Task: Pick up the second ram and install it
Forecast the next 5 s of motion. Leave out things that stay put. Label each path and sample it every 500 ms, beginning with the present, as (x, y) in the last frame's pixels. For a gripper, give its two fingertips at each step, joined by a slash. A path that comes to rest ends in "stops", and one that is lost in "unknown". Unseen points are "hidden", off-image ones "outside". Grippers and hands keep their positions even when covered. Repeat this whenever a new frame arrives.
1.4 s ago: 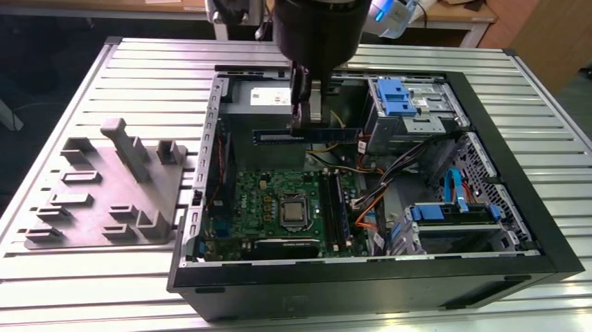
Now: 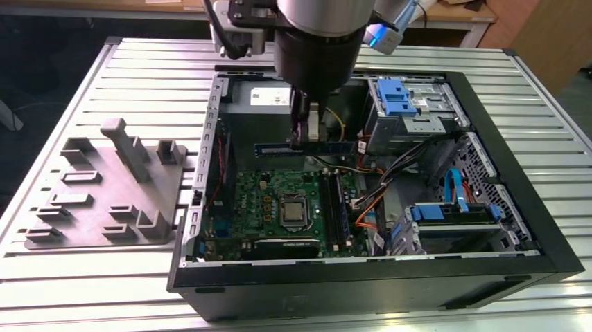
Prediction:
blue RAM stick: (304, 148) (304, 153) (304, 157) (303, 161) stops
gripper: (303, 153)/(303, 153) (302, 158)/(302, 158) (302, 162)/(302, 162) (301, 166)/(301, 166) stops

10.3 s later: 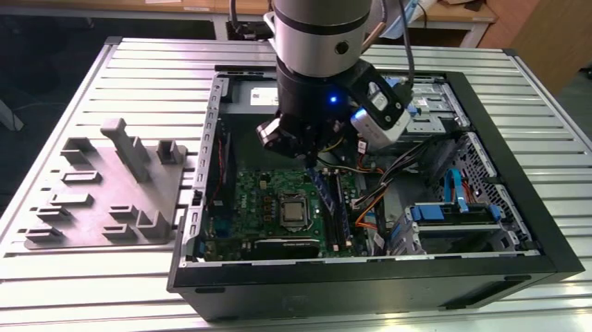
blue RAM stick: (310, 167) (311, 168) (311, 168) (312, 168) (312, 168) (314, 169) (319, 170) (326, 172) (333, 174) stops
gripper: (314, 169)/(314, 169) (315, 170)/(315, 170) (316, 170)/(316, 170) (317, 171)/(317, 171) (317, 171)/(317, 171) (317, 171)/(317, 171) (323, 172)/(323, 172) (329, 173)/(329, 173) (336, 173)/(336, 173) stops

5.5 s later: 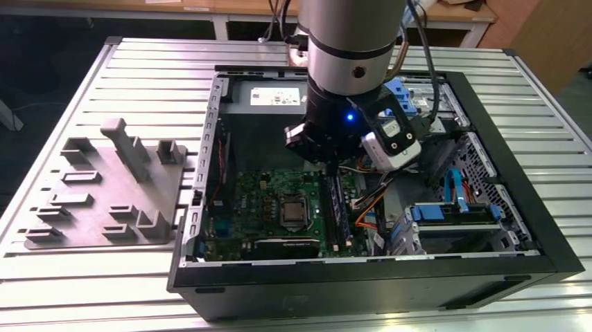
blue RAM stick: (333, 181) (332, 181) (332, 184) (331, 186) (331, 189) (330, 192) (330, 195) (329, 197) stops
gripper: (337, 178)/(337, 178) (337, 178)/(337, 178) (336, 181)/(336, 181) (335, 184)/(335, 184) (334, 187)/(334, 187) (334, 190)/(334, 190) (333, 192)/(333, 192) (333, 194)/(333, 194) stops

